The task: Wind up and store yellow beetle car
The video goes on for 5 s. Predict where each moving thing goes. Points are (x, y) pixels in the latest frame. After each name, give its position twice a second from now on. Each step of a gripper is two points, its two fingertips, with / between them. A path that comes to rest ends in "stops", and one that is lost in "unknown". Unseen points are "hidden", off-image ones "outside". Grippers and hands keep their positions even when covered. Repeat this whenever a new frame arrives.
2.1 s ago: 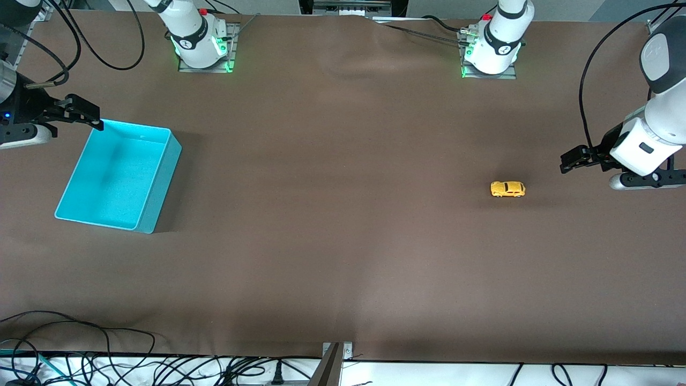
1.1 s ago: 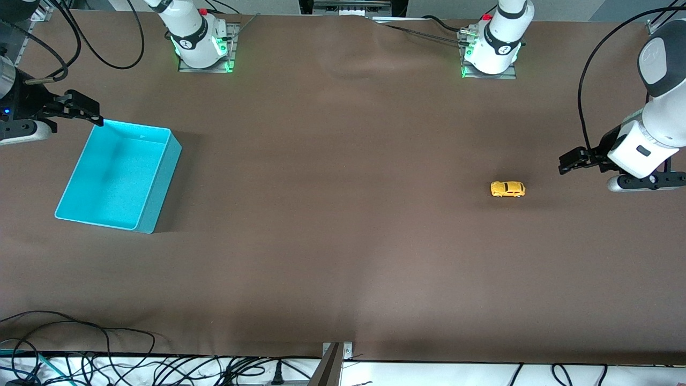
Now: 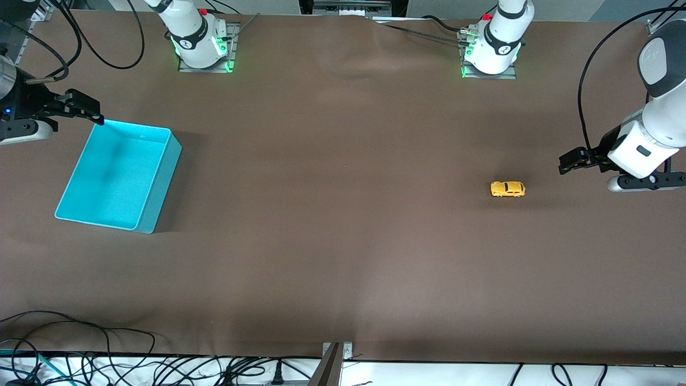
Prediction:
robot's left gripper: (562, 170)/(599, 168) (562, 170)/(599, 168) (562, 170)/(598, 166) (558, 185)/(581, 160) (547, 200)/(552, 168) (520, 197)/(520, 168) (514, 194)/(509, 167) (509, 195)/(505, 169) (508, 196)/(504, 170) (507, 194)/(504, 173) (501, 194)/(500, 181)

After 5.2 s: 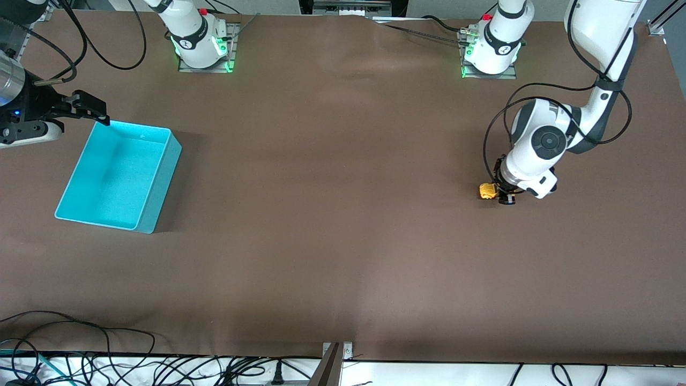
yellow beetle toy car: (496, 191) (471, 185) (474, 186) (487, 189) (510, 192) (521, 193) (523, 194) (523, 194) (515, 193) (484, 186) (403, 167)
robot's left gripper: (496, 197)/(494, 184) (467, 191)/(466, 178) (467, 192)/(466, 179) (484, 194)/(484, 182) (512, 197)/(510, 185) (522, 199)/(521, 186) (522, 199)/(522, 187) (522, 199)/(522, 187) (522, 201)/(522, 187) (524, 210)/(523, 189) (527, 211)/(526, 190)

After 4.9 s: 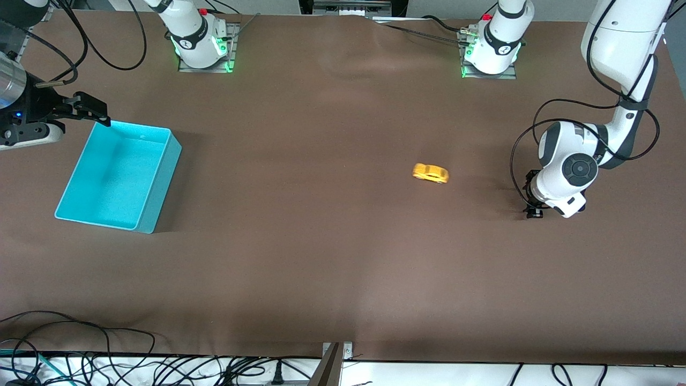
yellow beetle toy car: (431, 173) (308, 149) (194, 132) (127, 125) (98, 122) (90, 121) stops
robot's left gripper: (525, 211)/(525, 190) (530, 210)/(529, 188) (529, 210)/(529, 188) (529, 210)/(529, 189) (533, 208)/(536, 186) (538, 206)/(547, 182) (547, 206)/(565, 180) (567, 198)/(597, 178) (575, 197)/(609, 180) (577, 191)/(615, 178) (579, 189)/(619, 180)
robot's right gripper: (65, 129)/(107, 122) (65, 129)/(107, 122) (65, 129)/(107, 122) (65, 129)/(107, 122) (66, 129)/(108, 123) (81, 129)/(122, 120) (81, 129)/(122, 120) (79, 128)/(120, 119) (79, 130)/(121, 121) (73, 133)/(115, 124) (78, 136)/(119, 129)

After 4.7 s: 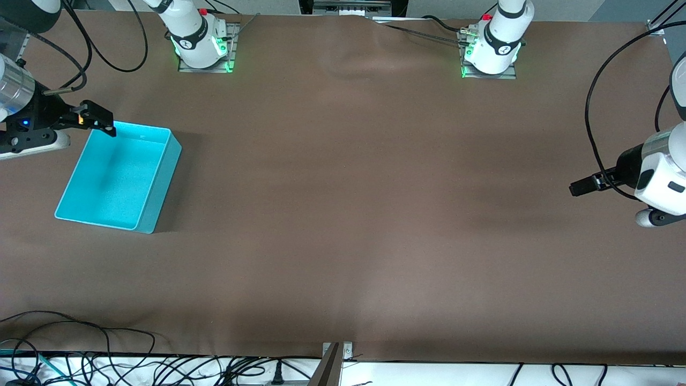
robot's left gripper: (573, 190)/(611, 178) (578, 188)/(619, 180) (569, 186)/(611, 182) (565, 185)/(608, 183) (547, 181)/(591, 182) stops
robot's right gripper: (70, 141)/(112, 133) (86, 124)/(126, 116) (75, 115)/(111, 101) (73, 123)/(107, 109) (72, 132)/(103, 115) (65, 125)/(93, 107) (62, 124)/(90, 104) (42, 132)/(70, 113) (15, 119)/(41, 97) (58, 113)/(71, 88) (55, 108)/(67, 84)

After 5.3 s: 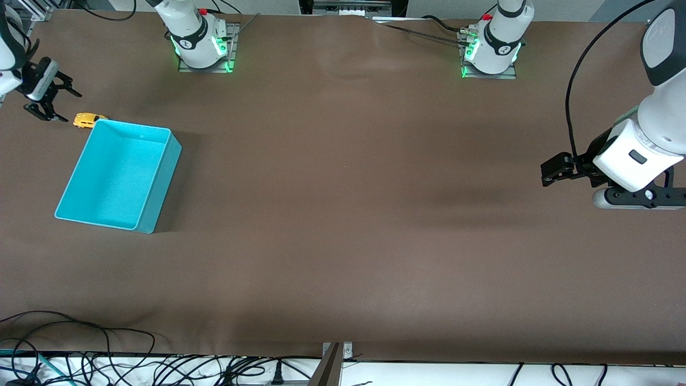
yellow beetle toy car: (90, 121) (88, 121) (87, 120) (86, 120) (85, 121) (83, 122) (77, 121) (67, 119) (78, 126) (106, 140) (108, 153)
robot's right gripper: (67, 120)/(79, 97) (79, 138)/(90, 115) (80, 136)/(90, 114) (82, 130)/(92, 108) (85, 127)/(94, 105) (87, 126)/(92, 113) (80, 128)/(85, 117) (66, 125)/(71, 114) (68, 131)/(72, 120) (107, 148)/(105, 135) (105, 162)/(102, 148)

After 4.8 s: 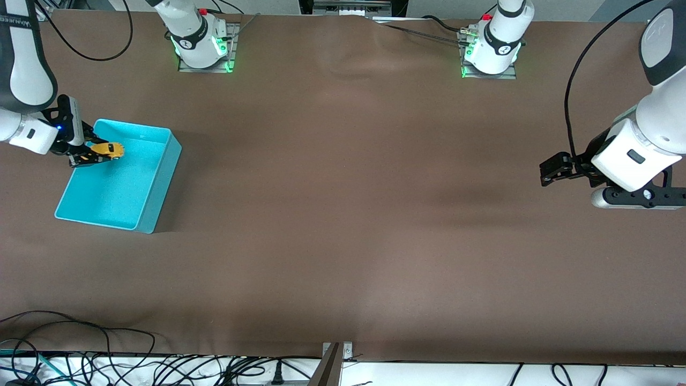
yellow beetle toy car: (106, 150) (111, 157) (119, 160) (123, 156) stops
robot's right gripper: (107, 158)/(105, 144) (111, 167)/(107, 155) (121, 166)/(117, 154) (126, 161)/(122, 150) (126, 159)/(121, 143) (110, 172)/(103, 146) (103, 184)/(99, 154) (83, 172)/(91, 139) (80, 161)/(106, 134) (67, 155)/(105, 143) (70, 151)/(110, 149)

